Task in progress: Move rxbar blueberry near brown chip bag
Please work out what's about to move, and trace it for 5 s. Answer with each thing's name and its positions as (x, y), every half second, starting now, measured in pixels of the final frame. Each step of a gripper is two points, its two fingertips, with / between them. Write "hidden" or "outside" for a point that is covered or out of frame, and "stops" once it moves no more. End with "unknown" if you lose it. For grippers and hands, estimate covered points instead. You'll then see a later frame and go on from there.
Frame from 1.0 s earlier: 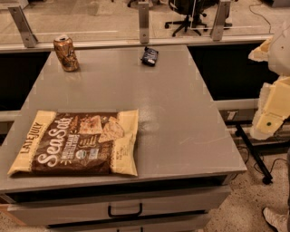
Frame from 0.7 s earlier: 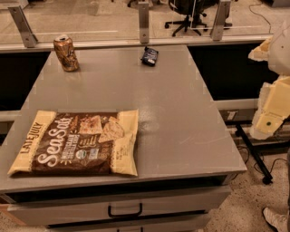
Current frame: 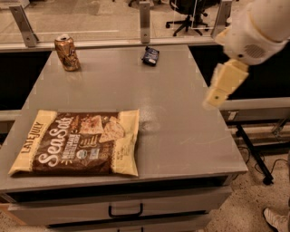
dark blue RXBAR snack bar: (150, 56) (150, 56) (150, 56) (150, 56) (150, 56) (150, 56) (150, 56) (149, 57) (148, 58) (146, 57) (138, 59)
robot gripper with yellow fingers: (208, 106)/(217, 40) (171, 82)/(185, 23) (153, 71)/(170, 14) (147, 67)/(169, 18) (140, 63)/(164, 25) (136, 61)/(160, 32) (135, 64)/(158, 38) (136, 64)/(153, 45) (140, 60)/(145, 53) (139, 56)/(141, 52) (132, 55)/(133, 50)

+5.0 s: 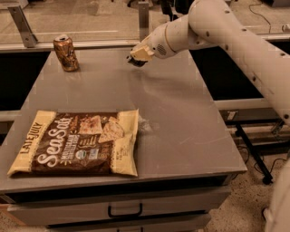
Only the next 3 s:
dark blue RXBAR snack bar: (138, 59) (138, 76) (140, 88) (141, 95) (141, 101) stops
robot gripper with yellow fingers: (132, 55)/(133, 50) (135, 71)/(135, 66) (138, 84)/(137, 80) (140, 95)/(137, 81) (147, 111)/(137, 70) (167, 89)/(168, 38) (186, 68)/(199, 5)

